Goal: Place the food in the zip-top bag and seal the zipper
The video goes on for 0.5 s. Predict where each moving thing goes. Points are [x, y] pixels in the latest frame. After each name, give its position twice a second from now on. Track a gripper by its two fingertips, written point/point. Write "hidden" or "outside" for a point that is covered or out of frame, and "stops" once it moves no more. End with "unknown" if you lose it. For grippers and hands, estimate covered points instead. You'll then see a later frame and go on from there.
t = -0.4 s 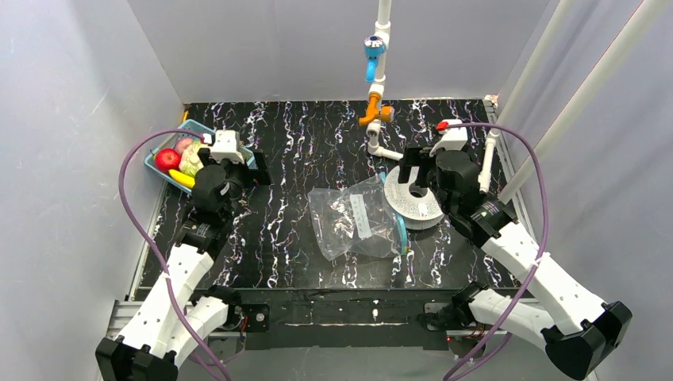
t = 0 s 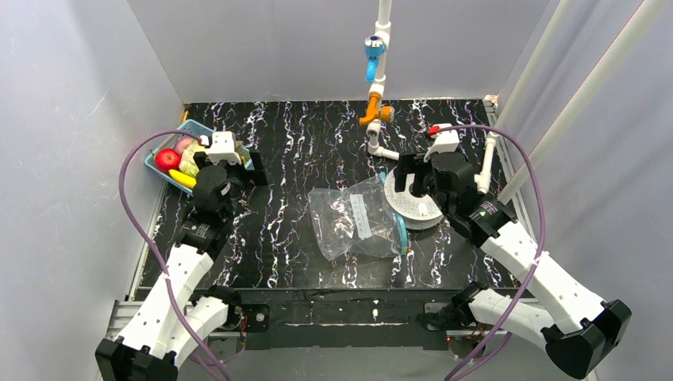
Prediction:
robot's left gripper: [225, 159]/[261, 158] [213, 168]/[248, 163]
robot's right gripper: [395, 170]/[427, 166] [367, 182]/[395, 172]

